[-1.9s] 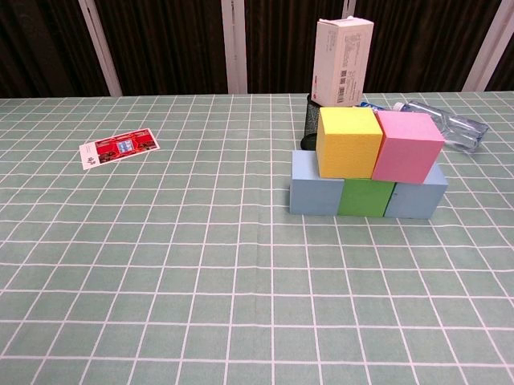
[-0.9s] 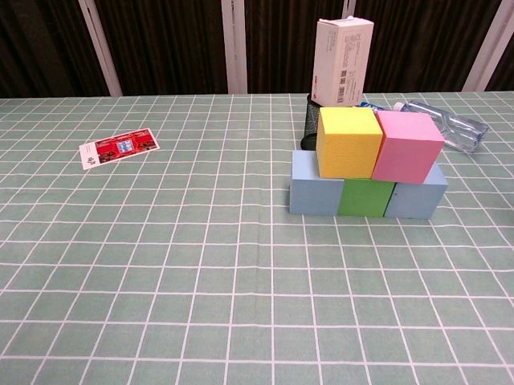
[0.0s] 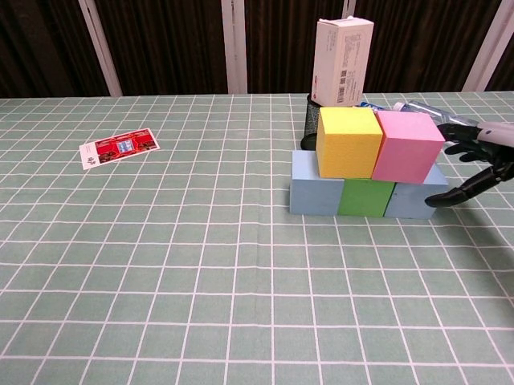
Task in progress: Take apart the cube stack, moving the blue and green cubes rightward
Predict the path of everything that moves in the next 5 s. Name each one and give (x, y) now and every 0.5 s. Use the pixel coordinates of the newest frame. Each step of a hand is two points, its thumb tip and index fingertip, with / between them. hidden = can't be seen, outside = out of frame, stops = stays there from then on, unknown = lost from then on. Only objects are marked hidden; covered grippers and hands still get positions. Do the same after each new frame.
light blue cube: (415, 188) (416, 191) (452, 176) (509, 164) (512, 194) (512, 205) stops
light blue cube: (316, 183) (312, 182) (309, 181) (309, 181) (309, 181) (309, 181) (309, 181) (309, 181) (309, 181) (309, 176) (304, 176)
green cube: (365, 185) (362, 186) (360, 186) (359, 186) (359, 186) (359, 186) (359, 186) (359, 186) (360, 184) (352, 158) (339, 152)
yellow cube: (349, 142) (343, 141) (339, 142) (339, 142) (339, 142) (339, 142) (339, 142) (339, 142) (340, 141) (321, 117) (306, 117)
pink cube: (406, 147) (402, 147) (403, 159) (411, 182) (415, 190) (415, 190) (415, 190) (415, 190) (411, 187) (402, 156) (397, 150)
five-fingered robot hand: (426, 201)/(434, 130) (411, 195)/(427, 136) (440, 174)/(458, 127) (499, 148)/(512, 107) outside outside outside (483, 270)/(457, 192) (415, 261)/(394, 196) (378, 206)/(371, 155) (361, 193)/(359, 152)

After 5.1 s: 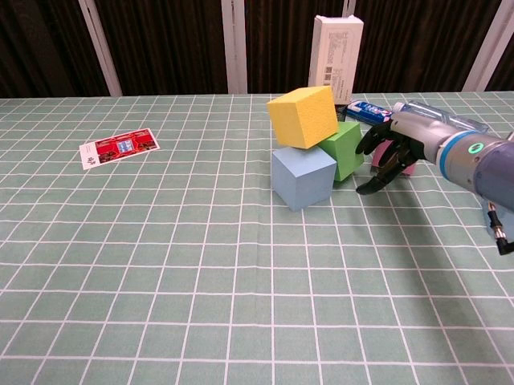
green cube: (337, 151) (336, 153) (321, 145) (329, 146) (333, 146) (333, 146) (333, 146) (333, 140) (399, 91) (441, 121) (445, 178)
yellow cube: (303, 117) (294, 141) (280, 138) stops
pink cube: (396, 148) (400, 144) (397, 142) (397, 142) (400, 141) (394, 136) (382, 135) (387, 134) (399, 139) stops
five-fingered robot hand: (357, 190)/(357, 152) (359, 192)/(361, 149) (342, 172)/(346, 128) (348, 166)/(355, 125) (356, 162)/(364, 124) (343, 157)/(352, 118) (326, 156)/(334, 116) (320, 142)/(335, 109) (386, 93)/(409, 57) (432, 128)/(444, 83) (446, 190)/(444, 127)

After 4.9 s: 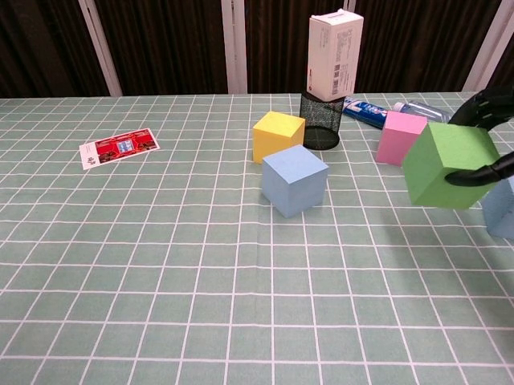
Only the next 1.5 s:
green cube: (451, 166) (418, 225) (424, 229) (424, 229)
five-fingered robot hand: (447, 178)/(448, 124) (446, 240)/(428, 137) outside outside

